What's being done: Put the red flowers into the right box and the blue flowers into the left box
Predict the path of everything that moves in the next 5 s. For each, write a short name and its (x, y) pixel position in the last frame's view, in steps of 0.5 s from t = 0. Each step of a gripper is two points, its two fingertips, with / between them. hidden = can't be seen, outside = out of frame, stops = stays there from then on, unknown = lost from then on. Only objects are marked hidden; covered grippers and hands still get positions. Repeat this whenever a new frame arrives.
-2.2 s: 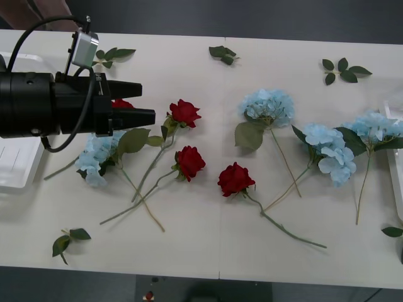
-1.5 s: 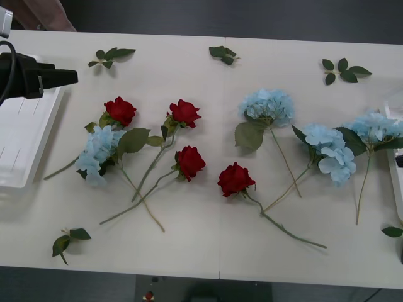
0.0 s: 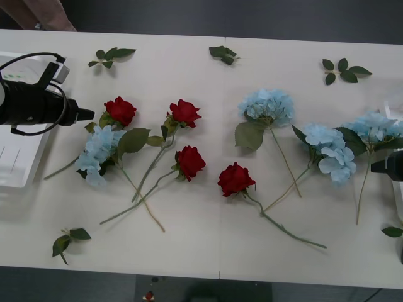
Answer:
red rose: (100, 131) (100, 131) (100, 131) (100, 129) (102, 117) (104, 106) (89, 77) (101, 27) (169, 11) (232, 10) (291, 11)
robot's left gripper: (92, 114)/(67, 103) (105, 123)/(81, 112) (113, 131)/(89, 119) (112, 136)/(91, 122) (102, 128)/(101, 128) (104, 123)/(104, 122) (98, 87)/(97, 86) (100, 24)/(99, 24) outside outside outside
robot's right gripper: (376, 168)/outside (365, 173)/(401, 176) (351, 171)/(385, 173) (365, 172)/(369, 173) (367, 174)/(368, 174) (372, 164)/(374, 165) (354, 157)/(387, 160) (367, 143)/(393, 140) (372, 127)/(381, 114) (372, 102)/(371, 97) (355, 59)/(353, 63)

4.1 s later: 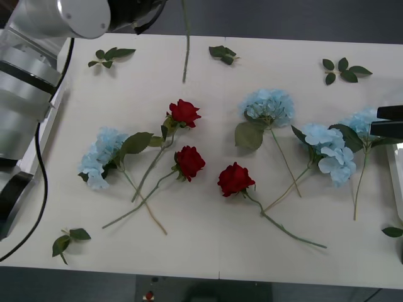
red rose: (185, 9) (244, 10) (302, 11) (309, 11) (309, 11) (307, 11) (307, 11) (330, 18) (368, 30) (399, 39) hidden
robot's left gripper: outside outside outside outside outside outside outside outside outside (224, 0)/(195, 42) (171, 113)/(148, 139)
robot's right gripper: (372, 126)/(378, 113) (369, 95)/(367, 91) (346, 55)/(346, 60) (323, 33)/(326, 42) (303, 28)/(306, 36) (304, 33)/(304, 33) (304, 33)/(304, 33) (307, 41)/(307, 41) (375, 63)/(375, 64) outside outside

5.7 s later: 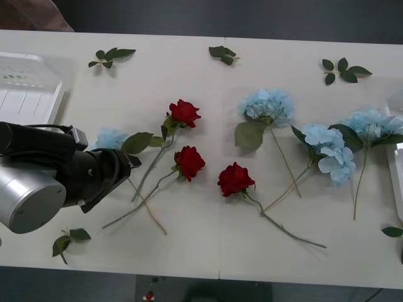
blue hydrangea: (117, 165) (117, 165) (117, 165) (117, 165) (118, 166) (116, 159) (99, 124) (84, 86) (14, 62) (11, 79) (8, 97)
red rose with leaves: (169, 137) (169, 137) (169, 137) (169, 137) (169, 137) (169, 136) (164, 128) (165, 133) stops
red rose: (166, 178) (166, 178) (166, 178) (166, 178) (165, 177) (163, 175) (159, 164) stops
blue hydrangea: (367, 144) (367, 144) (367, 144) (367, 144) (367, 144) (367, 144) (367, 144) (367, 144) (366, 144) (366, 119) (365, 95)
robot's left gripper: (138, 164)/(109, 189) (130, 162)/(99, 181) (133, 153)/(101, 168) (135, 158)/(104, 170) (128, 162)/(107, 169) (117, 167)/(117, 167) (96, 129)/(96, 129) (71, 88)/(70, 88) outside outside outside
robot's right gripper: outside outside outside outside (383, 155)/outside (361, 164)/(394, 182) (348, 163)/(380, 179) (346, 165)/(374, 178) (360, 171)/(360, 171) (366, 167)/(366, 167) (390, 131)/(390, 131)

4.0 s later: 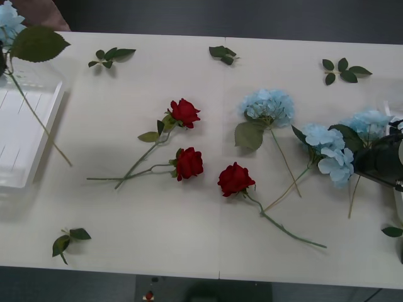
blue hydrangea: (14, 62) (11, 79) (8, 97) (6, 104) stops
blue hydrangea: (366, 144) (366, 119) (365, 95) (339, 59) (321, 28) (288, 13) (261, 8) (256, 8) (257, 8) (186, 7) (96, 6)
robot's left gripper: outside outside outside outside outside (93, 86)/(59, 83) (189, 93)/(159, 93) (244, 85)/(205, 81) (241, 87)/(229, 85) (234, 85)/(233, 85) (158, 69)/(158, 69)
robot's right gripper: (360, 171)/(360, 171) (366, 167)/(366, 167) (390, 131)/(390, 131) (333, 100)/(333, 100) (304, 71)/(304, 71) (274, 35)/(274, 35) (242, 26)/(242, 26) (242, 25)/(242, 26) (242, 25)/(242, 26) (242, 24)/(242, 27) (243, 17)/(241, 32)

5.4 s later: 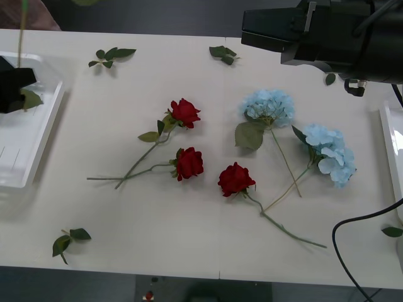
blue hydrangea: (25, 5) hidden hidden hidden (2, 115) (2, 115) (2, 115) hidden (2, 115) stops
robot's left gripper: (35, 72)/(35, 72) outside outside outside outside outside (31, 125)/outside (91, 132)/(55, 111) (128, 146)/(99, 119) (145, 152)/(121, 125) (162, 165)/(142, 137)
robot's right gripper: (243, 17)/(241, 32) (254, 32)/(256, 46) (266, 92)/(286, 110) (289, 153)/(320, 174) (303, 180)/(340, 204) (282, 184)/(316, 202) (280, 181)/(312, 198) (282, 182)/(315, 199) (277, 188)/(309, 204) (277, 188)/(308, 204) (275, 191)/(306, 206)

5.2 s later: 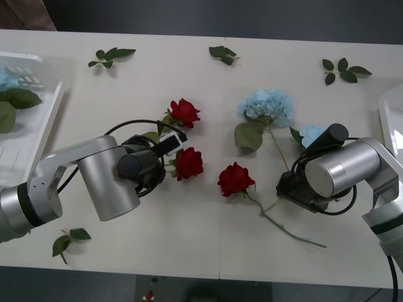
red rose: (161, 167) (161, 167) (161, 168) (167, 170) (178, 153) (189, 137) (212, 103) (249, 57) (267, 40) (268, 29) (266, 24)
blue hydrangea: (317, 160) (316, 159) (315, 144) (328, 120) (355, 97) (382, 74) (377, 81) (345, 113) stops
robot's left gripper: (162, 173)/(144, 144) (170, 182)/(152, 153) (176, 180)/(158, 153) (170, 173)/(165, 166) (167, 171)/(167, 171) (181, 152)/(180, 152) (213, 108)/(213, 108) (249, 55)/(249, 55) (278, 20)/(277, 20) outside outside
robot's right gripper: (279, 193)/(301, 204) (290, 198)/(291, 198) (291, 183)/(291, 183) (309, 164)/(309, 164) (349, 131)/(349, 131) (375, 112)/(375, 112) (378, 126)/(392, 129) (352, 127)/(392, 134) (323, 109)/(353, 107) (313, 83)/(329, 73) (295, 71)/(310, 65)

